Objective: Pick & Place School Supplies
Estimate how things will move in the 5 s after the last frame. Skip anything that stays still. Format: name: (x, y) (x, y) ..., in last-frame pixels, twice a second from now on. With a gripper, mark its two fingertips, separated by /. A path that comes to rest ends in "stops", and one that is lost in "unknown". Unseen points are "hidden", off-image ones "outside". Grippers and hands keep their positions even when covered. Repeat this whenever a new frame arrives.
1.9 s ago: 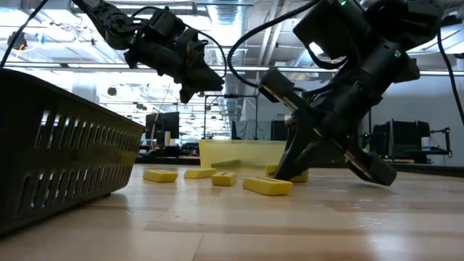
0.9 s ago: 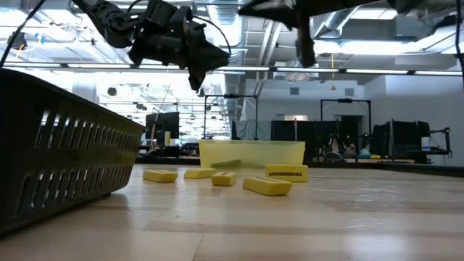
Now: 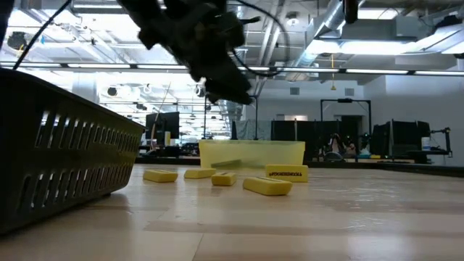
yellow eraser: (287, 173) (287, 173) (287, 173) (287, 173) (287, 173) (287, 173) (288, 173) (282, 103) (199, 42) (96, 17) (30, 23)
robot's left gripper: (251, 101)/(249, 89) (276, 125)/(279, 114) (275, 148)/(279, 140) (274, 157)/(278, 150) (275, 160)/(279, 153) (278, 180)/(283, 175) (279, 179)/(279, 178) (275, 108)/(275, 107) (193, 52)/(190, 50) (101, 37)/(94, 34) (45, 41)/(35, 38)

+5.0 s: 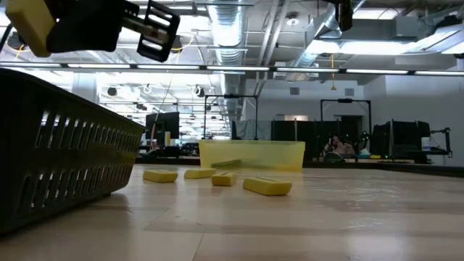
yellow eraser: (200, 173) (200, 173) (200, 173) (200, 173) (201, 173) (205, 173) (209, 173) stops
robot's left gripper: (45, 41)/(35, 38) (65, 53)/(25, 41) (123, 79)/(82, 65) (208, 99)/(208, 99) (202, 152)/(202, 152) (207, 159)/(207, 159) (201, 163)/(201, 163) (180, 179)/(180, 179) (208, 131)/(208, 131) (204, 164)/(204, 164) (206, 165)/(206, 165)

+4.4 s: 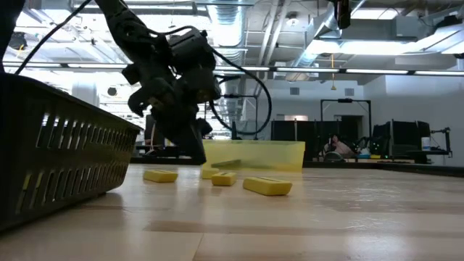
robot's left gripper: (204, 161)/(204, 161) (206, 165)/(206, 165) (207, 166)/(207, 166) (194, 176)/(194, 176) (198, 168)/(198, 168) (204, 168)/(204, 168) (209, 164)/(209, 164) (213, 164)/(213, 164) (212, 166)/(212, 166) (205, 171)/(205, 171) (197, 185)/(197, 185)

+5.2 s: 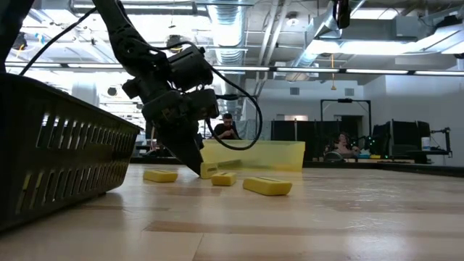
robot's left gripper: (202, 177)/(202, 177) (191, 180)/(191, 180) (188, 147)/(192, 140) (197, 130)/(205, 116) (214, 70)/(204, 56) (202, 115)/(181, 120) (221, 128)/(201, 134) (226, 139)/(207, 146) (215, 148)/(195, 154) (222, 158)/(200, 165) (225, 157)/(204, 165)

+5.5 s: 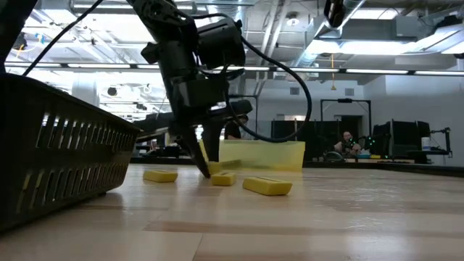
yellow eraser: (213, 170) (226, 107) (157, 22) (69, 26) hidden hidden hidden hidden hidden hidden hidden
yellow eraser: (160, 175) (160, 175) (160, 175) (160, 175) (160, 175) (160, 175) (160, 175) (160, 175) (163, 175) (167, 175) (172, 175)
robot's left gripper: (213, 180)/(207, 182) (227, 115)/(226, 116) (160, 28)/(159, 25) (69, 40)/(62, 35) (57, 79)/(28, 62) (138, 98)/(102, 71) (189, 101)/(187, 99) (150, 145)/(150, 145) (171, 140)/(170, 140) (155, 171)/(155, 171) (172, 161)/(172, 161)

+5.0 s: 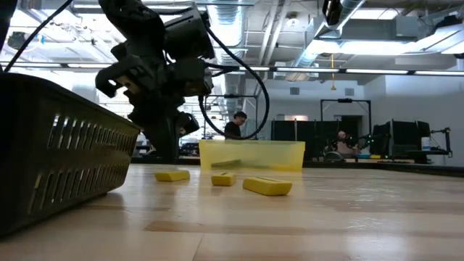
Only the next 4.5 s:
robot's left gripper: (172, 161)/(172, 161) (155, 176)/(155, 176) (145, 183)/(145, 183) (174, 153)/(174, 153) (174, 165)/(174, 165) (171, 169)/(171, 169) (162, 173)/(162, 173) (151, 179)/(151, 179) (168, 141)/(169, 140) (167, 120)/(181, 99)

